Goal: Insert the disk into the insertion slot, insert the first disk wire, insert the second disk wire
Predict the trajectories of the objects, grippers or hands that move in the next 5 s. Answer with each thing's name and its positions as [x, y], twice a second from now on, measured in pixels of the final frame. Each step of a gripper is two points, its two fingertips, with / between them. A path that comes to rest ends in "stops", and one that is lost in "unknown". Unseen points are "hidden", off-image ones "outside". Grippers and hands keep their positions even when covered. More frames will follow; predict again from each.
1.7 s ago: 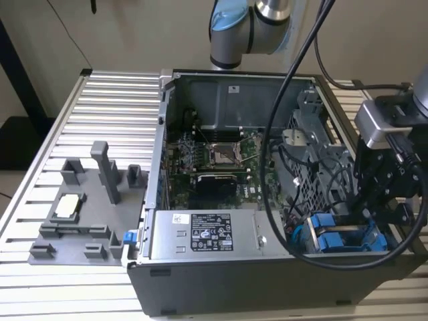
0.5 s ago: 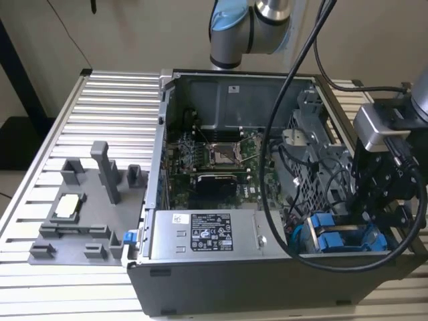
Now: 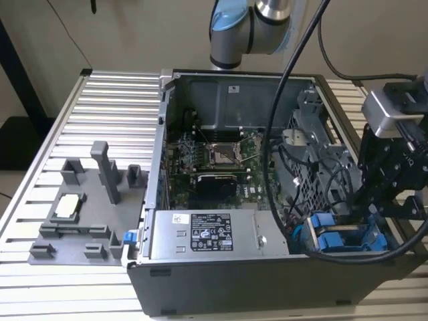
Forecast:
gripper: [351, 202]/[354, 210] [358, 193]/[362, 201] [366, 183]/[370, 192] [369, 180]/[373, 188] [368, 177]/[372, 186] [363, 170]/[367, 178] [359, 161]/[362, 169] [354, 156]/[357, 164] [342, 157]/[345, 164] [330, 157]/[333, 165] [319, 158]/[322, 165]

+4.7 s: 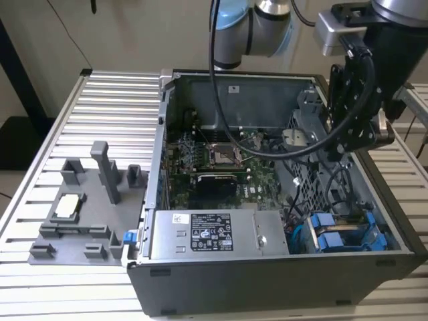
gripper: [325, 157]/[328, 165] [317, 158]/[319, 165] [315, 160]/[318, 167] [311, 161]/[315, 168] [309, 161]/[312, 167] [305, 162]/[309, 168] [304, 163]/[308, 169] [304, 164]/[308, 170] [305, 165]/[308, 171] [305, 165]/[308, 171] [303, 168]/[306, 174]

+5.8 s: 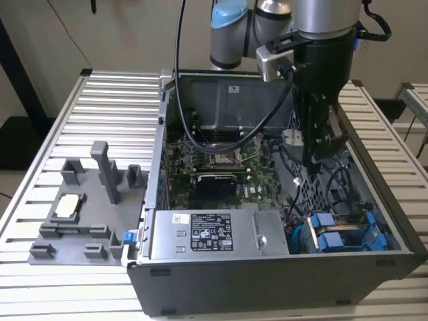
black disk cable: [294, 161] [294, 161] [298, 161] [298, 161] [298, 161] [299, 162] [300, 162] [300, 163] [300, 163] [302, 165] [305, 168]
gripper: [302, 170]/[306, 175] [302, 170]/[306, 176] [303, 171]/[305, 174] [303, 172]/[305, 174] [304, 172]/[305, 174] [304, 172]/[305, 174] [305, 174]/[306, 176] [306, 175]/[307, 177] [306, 175]/[307, 177] [307, 176]/[309, 179] [311, 181]/[313, 183]

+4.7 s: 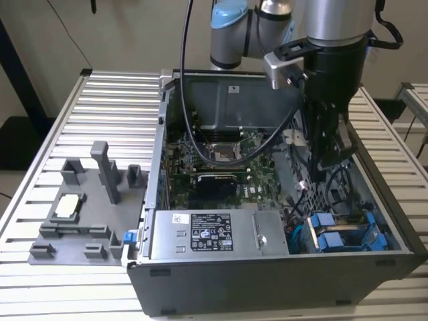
black disk cable: [303, 166] [306, 169] [308, 170] [307, 169] [306, 167] [308, 171] [311, 174] [314, 177] [317, 179] [320, 181] [322, 183]
gripper: [309, 178]/[310, 180] [313, 182]/[315, 185] [316, 184]/[317, 187] [314, 181]/[315, 183] [313, 179]/[314, 181] [314, 184]/[316, 187] [315, 188]/[317, 190] [319, 190]/[320, 193] [325, 193]/[326, 196] [331, 195]/[332, 198] [334, 199]/[335, 202]

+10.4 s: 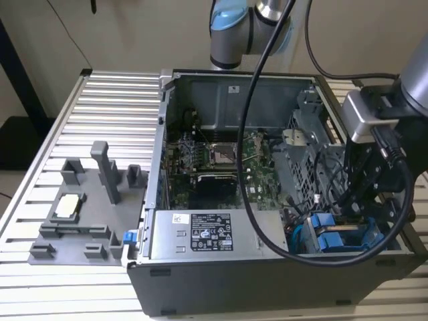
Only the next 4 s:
gripper: [337, 204]/[338, 207] [336, 204]/[338, 207] [336, 205]/[337, 208] [336, 206]/[337, 209] [335, 208]/[336, 211] [335, 208]/[336, 211] [335, 208]/[337, 212] [337, 202]/[340, 210] [344, 194]/[346, 201]

